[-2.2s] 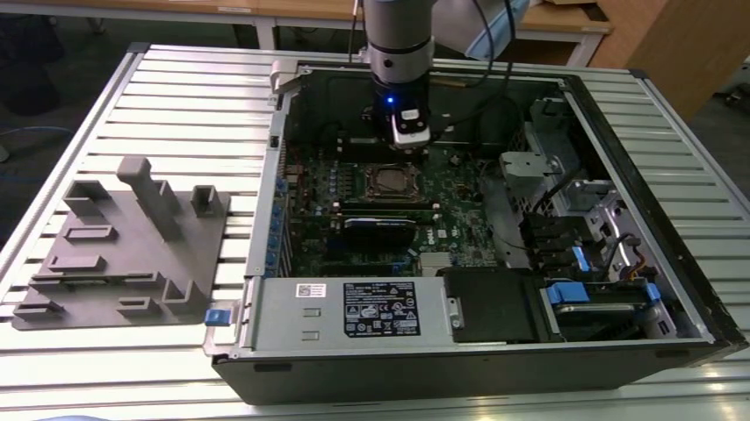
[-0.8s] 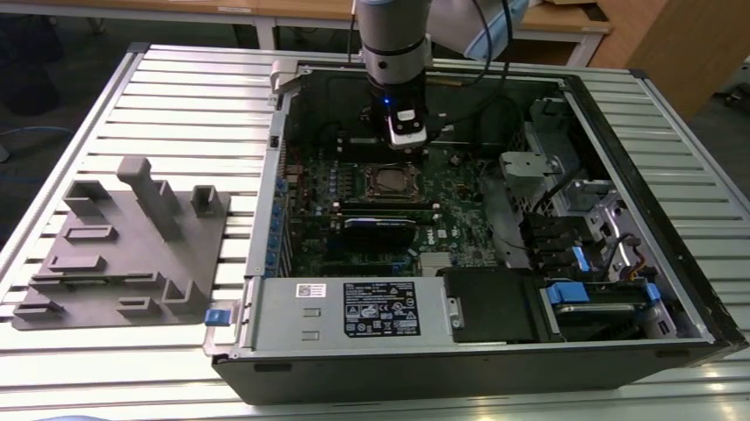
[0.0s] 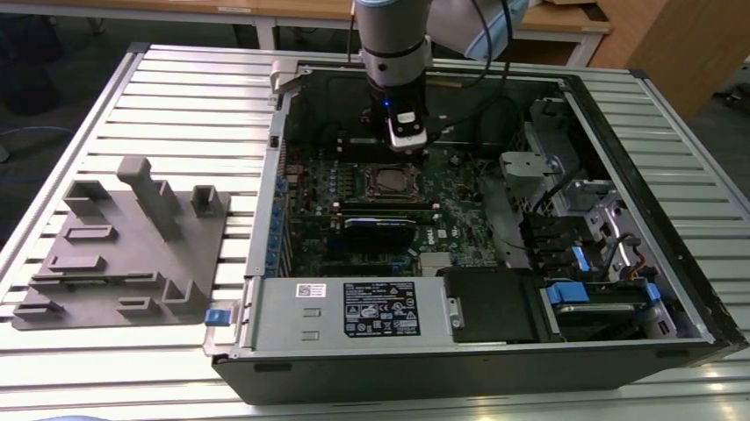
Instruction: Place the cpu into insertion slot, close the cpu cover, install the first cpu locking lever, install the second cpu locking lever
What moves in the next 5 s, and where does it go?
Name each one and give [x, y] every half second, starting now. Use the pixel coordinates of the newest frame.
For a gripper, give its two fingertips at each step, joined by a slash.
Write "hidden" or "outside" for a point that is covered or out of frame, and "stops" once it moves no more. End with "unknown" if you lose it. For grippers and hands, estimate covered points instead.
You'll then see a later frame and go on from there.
gripper: [405, 167]/[405, 167] [406, 168]/[405, 168] [405, 168]/[405, 168] [406, 167]/[405, 167] [406, 164]/[406, 164] [407, 160]/[406, 160] [407, 158]/[407, 158] [407, 160]/[406, 160] [405, 165]/[405, 165] [399, 167]/[399, 167] [390, 169]/[390, 168]

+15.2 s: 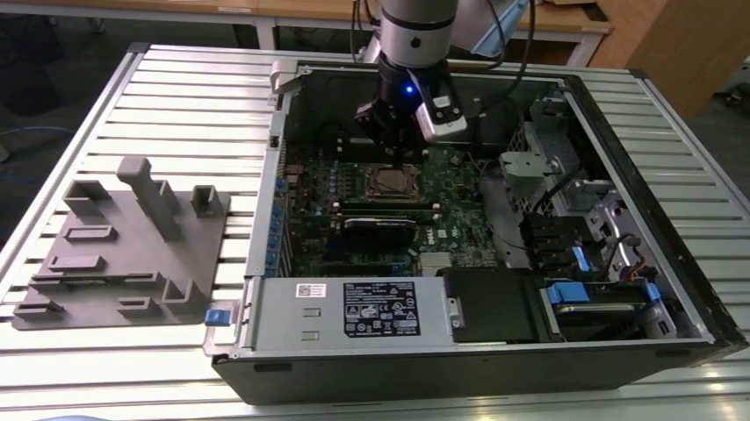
gripper: [400, 173]/[400, 173] [400, 175]/[400, 175] [401, 177]/[400, 177] [401, 179]/[401, 179] [401, 182]/[401, 182] [401, 184]/[401, 184] [399, 187]/[399, 187] [394, 188]/[394, 188] stops

